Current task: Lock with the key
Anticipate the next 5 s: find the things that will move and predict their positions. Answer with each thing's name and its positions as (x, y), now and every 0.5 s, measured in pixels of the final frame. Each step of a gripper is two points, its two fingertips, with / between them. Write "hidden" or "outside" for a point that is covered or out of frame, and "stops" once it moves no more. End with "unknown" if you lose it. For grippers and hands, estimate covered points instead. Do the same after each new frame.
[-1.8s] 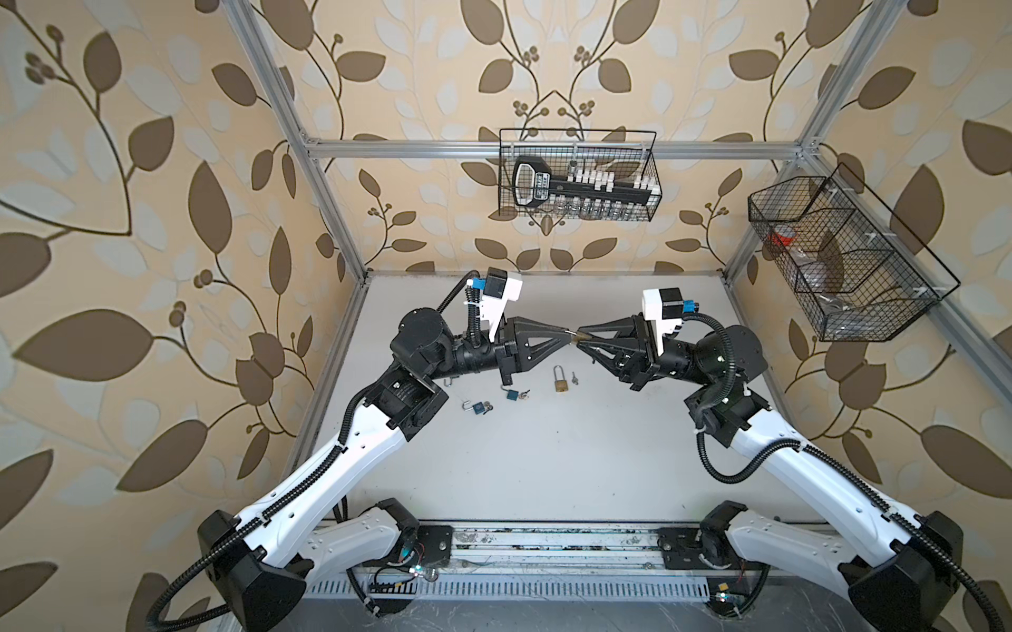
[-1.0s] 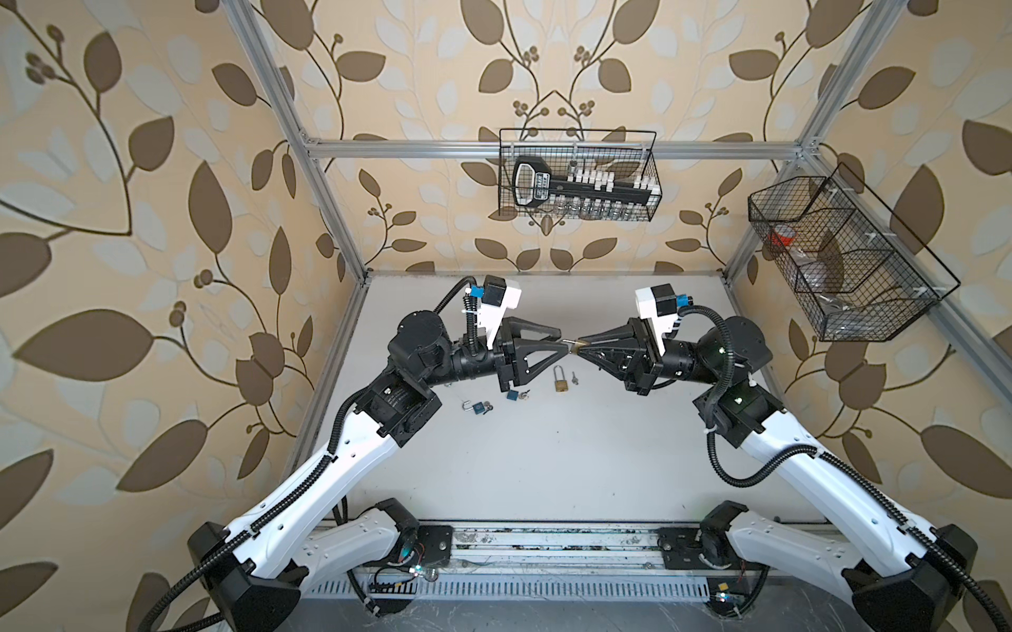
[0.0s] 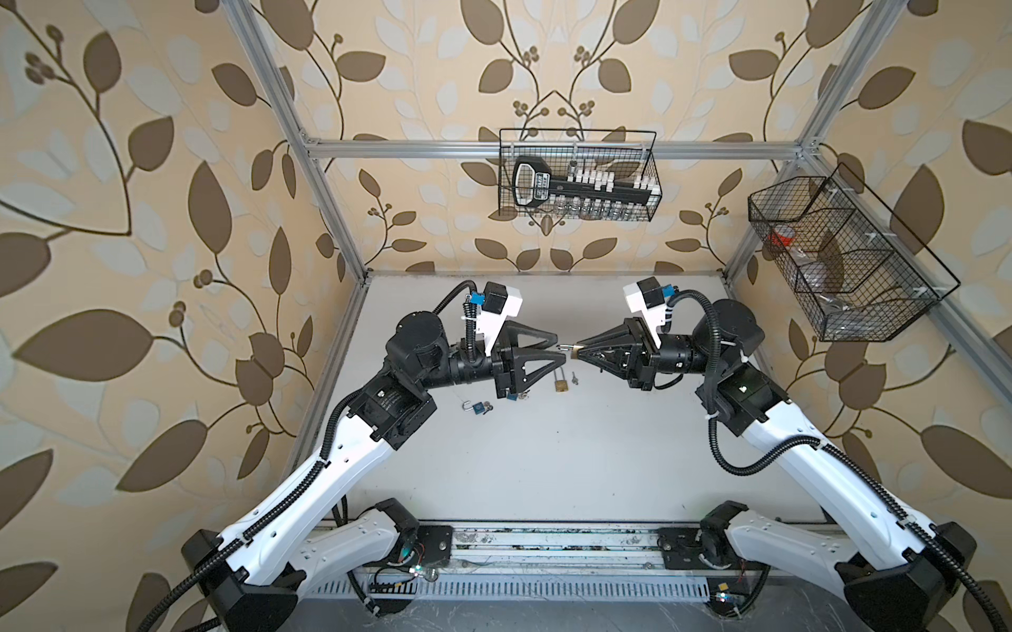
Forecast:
robot's left gripper: (557, 339)/(564, 357) (562, 345)/(566, 355) (563, 348)/(565, 353) (563, 348)/(566, 354) (565, 351)/(565, 352) (568, 353)/(568, 354) (574, 351)/(574, 351) (570, 350)/(570, 351) (564, 348)/(564, 348) (564, 353)/(564, 354) (565, 358)/(565, 359)
robot's right gripper: (579, 352)/(578, 348) (577, 353)/(576, 349) (578, 354)/(577, 350) (579, 354)/(578, 350) (580, 354)/(579, 350) (578, 354)/(577, 351) (576, 354)/(575, 349) (581, 354)/(580, 350) (596, 362)/(593, 339) stops

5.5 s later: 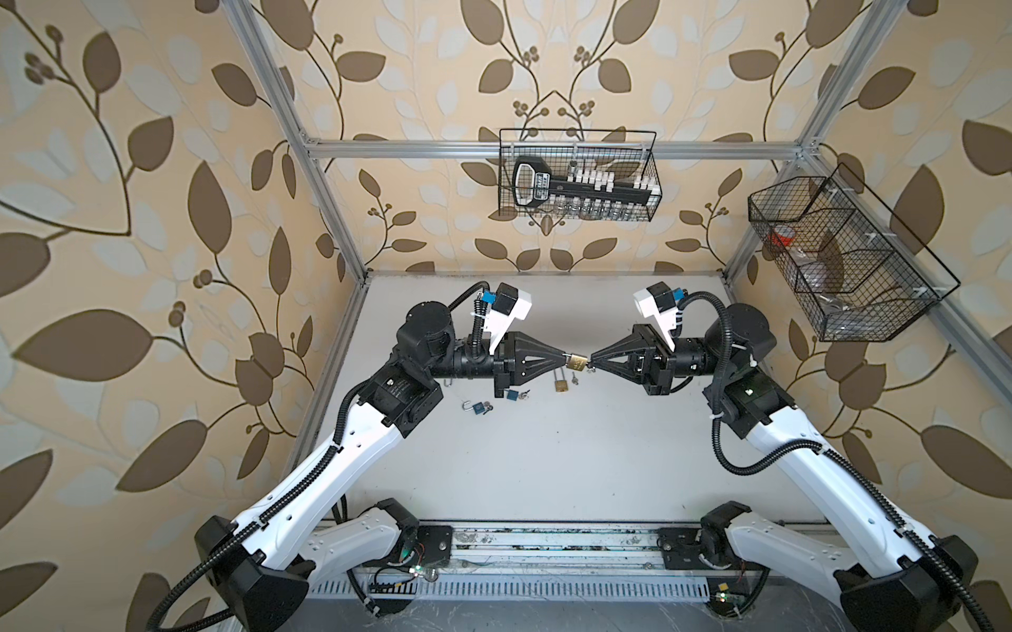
small brass padlock: (574, 362) (569, 357) (564, 353) (578, 355) (591, 363) (604, 379) (608, 386) stops
brass padlock's keys: (593, 367) (593, 364) (605, 348) (634, 359) (651, 373) (655, 381) (655, 383) (654, 386) (653, 390) (647, 395) (624, 399)
robot's left gripper: (565, 358)/(565, 358) (559, 353)/(559, 354) (554, 348)/(555, 348) (569, 352)/(569, 353) (595, 358)/(596, 358) (606, 371)/(606, 372) (609, 385)/(609, 385) (604, 386)/(604, 386) (602, 381)/(606, 385) (603, 366)/(617, 377) (568, 336)/(593, 352)
robot's right gripper: (593, 360)/(592, 359) (596, 357)/(596, 356) (614, 341)/(614, 341) (650, 349)/(651, 349) (660, 375)/(661, 375) (661, 380)/(661, 381) (659, 384)/(660, 384) (659, 387)/(659, 387) (657, 389)/(658, 390) (656, 393)/(657, 393) (622, 395)/(623, 395)

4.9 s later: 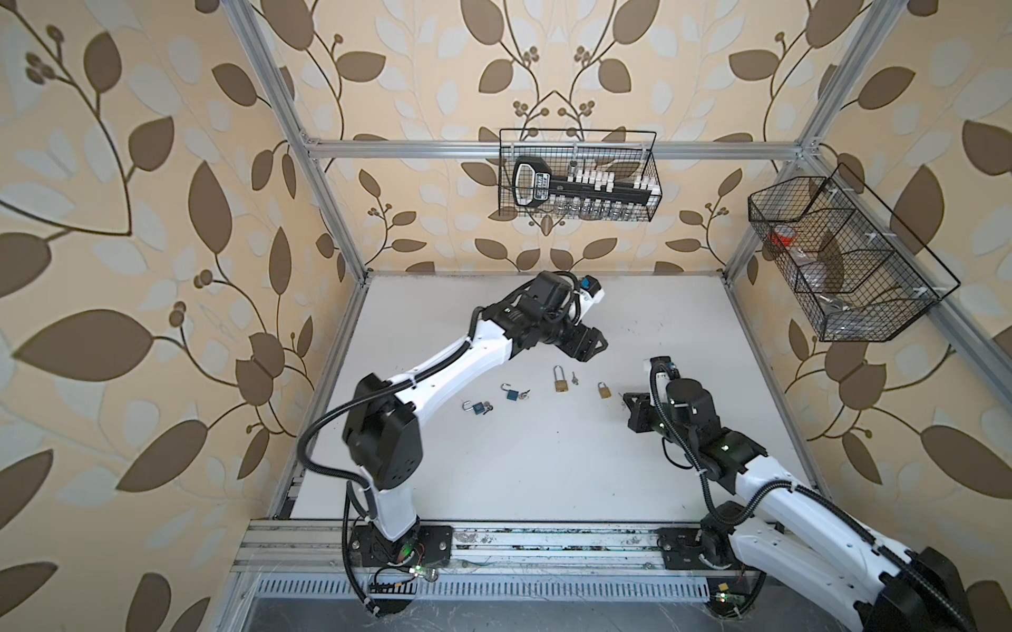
blue padlock: (511, 392) hidden hidden hidden hidden hidden (511, 392) (511, 392) (511, 392) (513, 390) (550, 358)
robot's left gripper: (582, 330)/(605, 346) (514, 380)/(544, 392) (505, 379)/(535, 388) (505, 379)/(535, 388) (499, 375)/(531, 383) (459, 380)/(487, 370) (439, 386)/(457, 365) (433, 389)/(446, 365) (433, 391)/(447, 367) (434, 385)/(451, 362) (468, 332)/(495, 327)
robot's right gripper: (626, 396)/(627, 396) (626, 386)/(627, 386) (622, 388)/(623, 389) (617, 384)/(619, 385) (617, 372)/(630, 373) (558, 386)/(571, 376) (514, 397)/(521, 383) (511, 402)/(516, 388) (510, 402)/(514, 389) (510, 399)/(513, 391) (534, 364)/(539, 357)

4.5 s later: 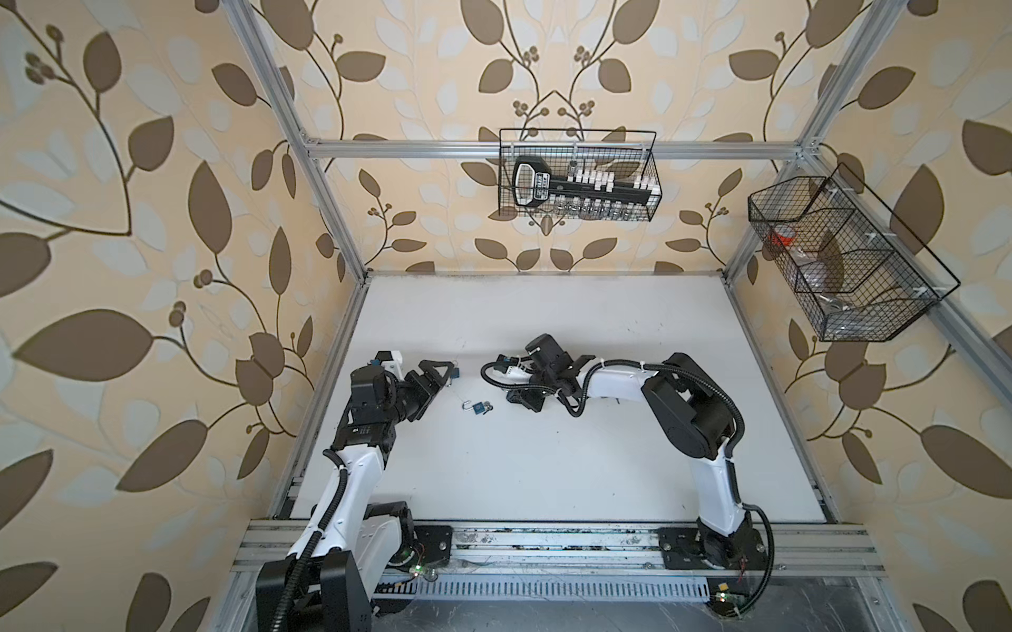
blue padlock: (511, 392) (548, 361) (571, 346) (565, 365) (564, 376) (566, 377) (567, 378) (568, 379) (568, 379) (570, 368) (557, 336)
blue padlock's keys: hidden hidden (579, 361) (574, 382) (577, 392) (576, 393) (576, 393) (576, 393) (576, 393) (578, 381) (568, 345)
robot's left gripper: (434, 388)/(450, 365) (464, 333)/(490, 328) (511, 312)/(532, 332) (554, 336)/(548, 377) (563, 364)/(558, 383) (560, 362)/(558, 375) (561, 362)/(559, 376) (561, 368)/(559, 378) (560, 372)/(559, 376) (561, 369)/(561, 370) (553, 327)/(553, 328)
robot's right gripper: (510, 399)/(513, 391) (531, 366)/(536, 359) (574, 350)/(578, 345) (568, 379)/(567, 371) (568, 384)/(566, 376) (572, 386)/(570, 377) (574, 387)/(572, 378) (574, 386)/(572, 377) (573, 385)/(572, 376) (573, 388)/(572, 366) (582, 362)/(600, 326)

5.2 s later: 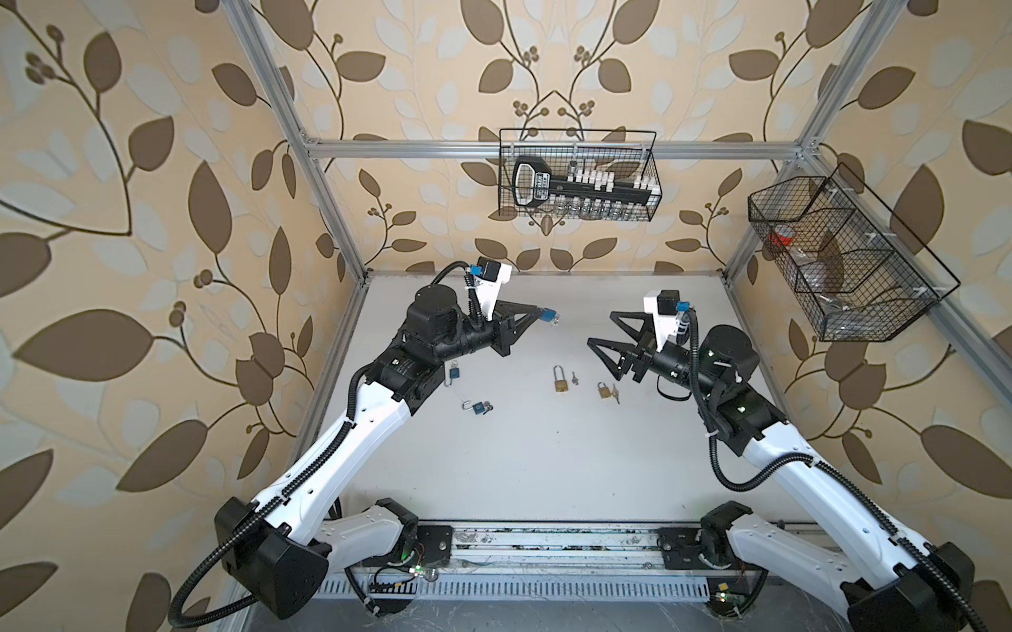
blue padlock: (546, 314) (555, 318) (569, 331) (574, 337) (574, 339) stops
blue padlock's keys: (557, 321) (571, 327) (583, 341) (589, 347) stops
robot's left gripper: (539, 311)/(539, 312) (545, 314)/(545, 315) (559, 329)/(559, 330) (562, 333)/(562, 333) (563, 333)/(563, 334) (561, 338)/(561, 338) stops
robot's right gripper: (589, 341)/(610, 316) (596, 341)/(601, 312) (590, 356)/(586, 318) (581, 346)/(580, 327) (579, 339)/(579, 335) (579, 344)/(578, 340) (580, 347)/(579, 343) (579, 344)/(578, 339) (580, 345)/(579, 328) (603, 334)/(603, 322) (600, 351)/(598, 340)

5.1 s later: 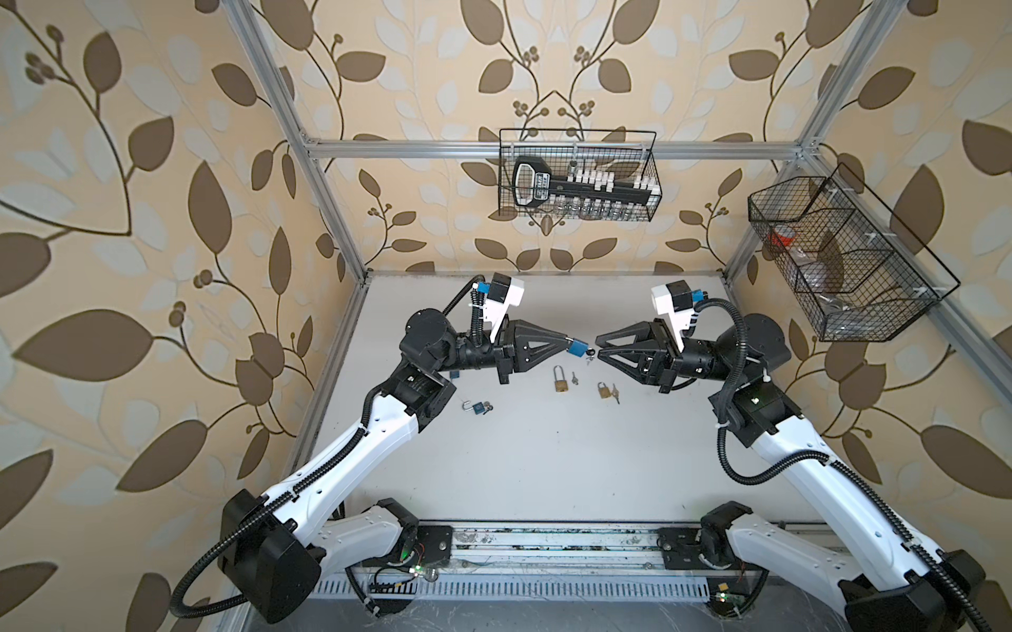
blue padlock: (576, 346) (576, 346) (576, 346) (574, 348) (559, 346) (545, 361) (531, 377) (516, 392) (526, 394) stops
blue padlock's keys: (591, 354) (591, 355) (591, 355) (593, 358) (596, 357) (607, 362) (618, 366) (629, 371) (634, 377) (614, 382) (612, 389)
robot's left gripper: (567, 341)/(567, 341) (568, 340)/(568, 341) (568, 340)/(568, 341) (564, 339)/(564, 339) (550, 339)/(551, 340) (526, 358)/(527, 359) (517, 389)/(518, 389) (515, 389)/(516, 389) (526, 392)/(527, 393) stops
robot's right gripper: (600, 352)/(597, 340) (594, 351)/(592, 342) (593, 348)/(593, 346) (593, 349)/(593, 348) (598, 350)/(598, 349) (615, 340)/(616, 339) (630, 363)/(631, 363) (631, 372)/(632, 372) (639, 378)/(639, 378) (617, 382)/(618, 382) (616, 388)/(617, 388)

